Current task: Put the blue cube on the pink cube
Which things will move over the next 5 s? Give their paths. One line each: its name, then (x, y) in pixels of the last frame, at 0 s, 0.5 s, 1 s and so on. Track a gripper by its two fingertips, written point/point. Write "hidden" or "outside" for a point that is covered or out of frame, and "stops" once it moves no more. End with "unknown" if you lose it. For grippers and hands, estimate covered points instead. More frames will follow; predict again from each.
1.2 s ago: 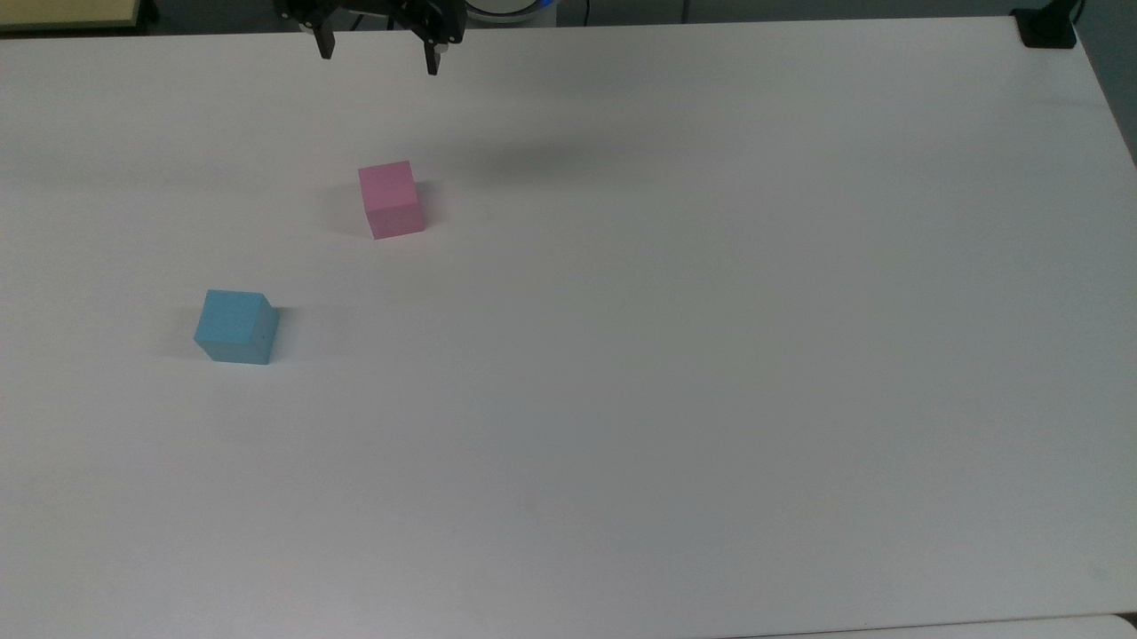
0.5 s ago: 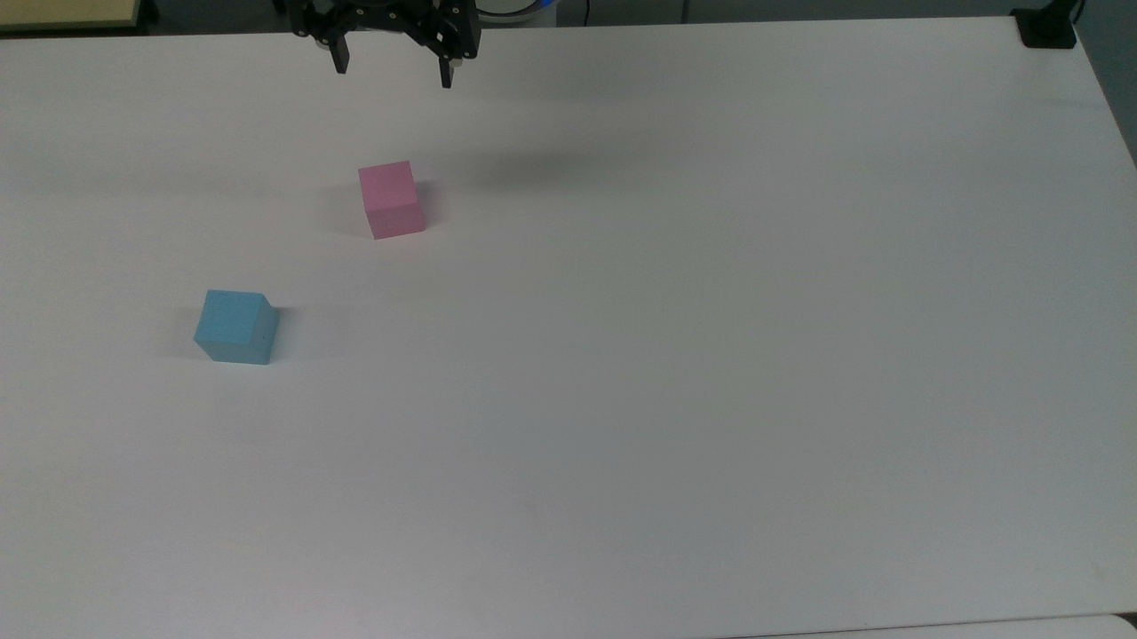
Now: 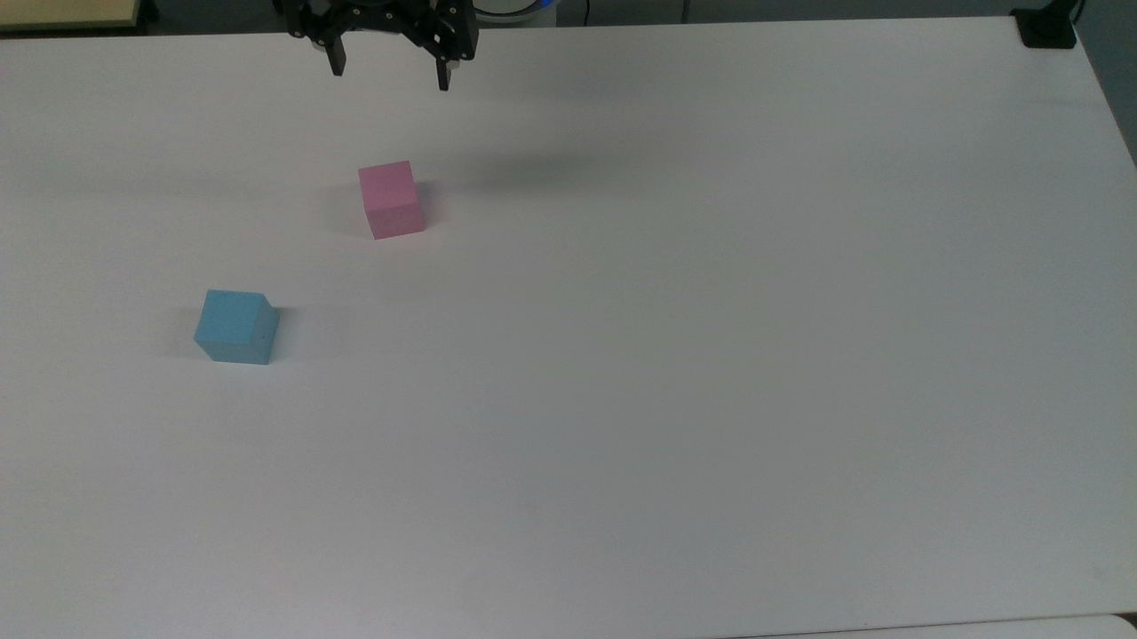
blue cube: (236, 327) (236, 327) (236, 327) (236, 327) (232, 329) (225, 295) (267, 193) (349, 143) (373, 149) (371, 157) (377, 158)
gripper: (342, 69)/(438, 82) (266, 183)/(359, 197) (180, 257)/(266, 275) (180, 304)/(262, 320) (187, 317)/(267, 334) (190, 321)/(241, 332) (227, 172)/(280, 178) (353, 142)/(402, 140) (347, 152)/(394, 150) (340, 159)/(393, 161) (332, 154)/(412, 159)

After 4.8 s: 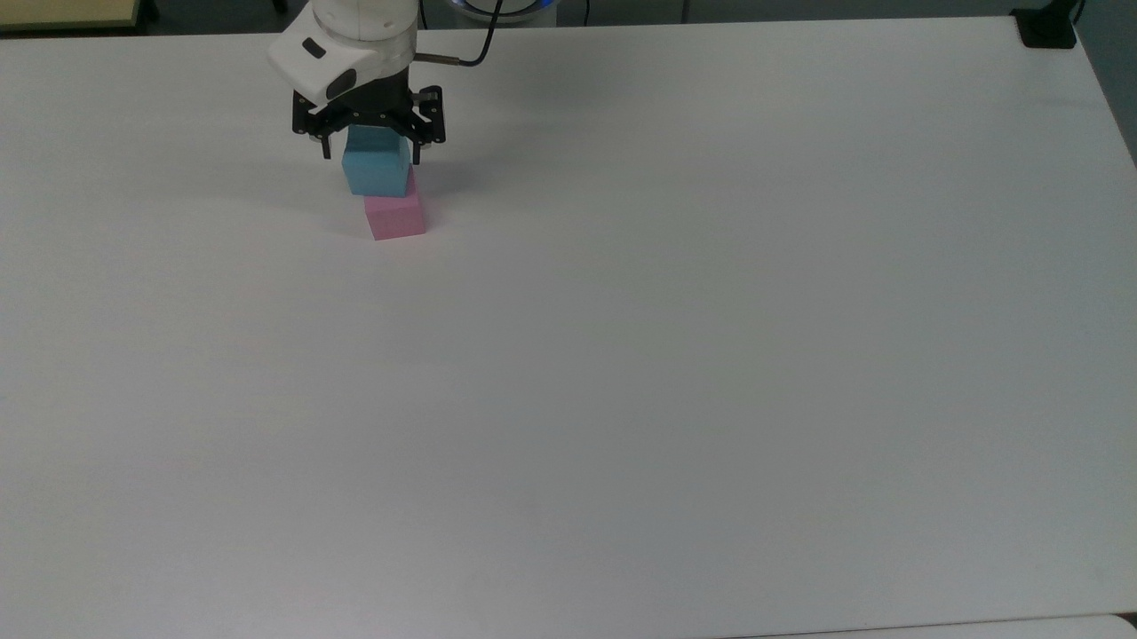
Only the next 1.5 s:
gripper: (331, 154)/(411, 159) (335, 156)/(410, 161) (327, 106)/(414, 116) outside/(474, 11)

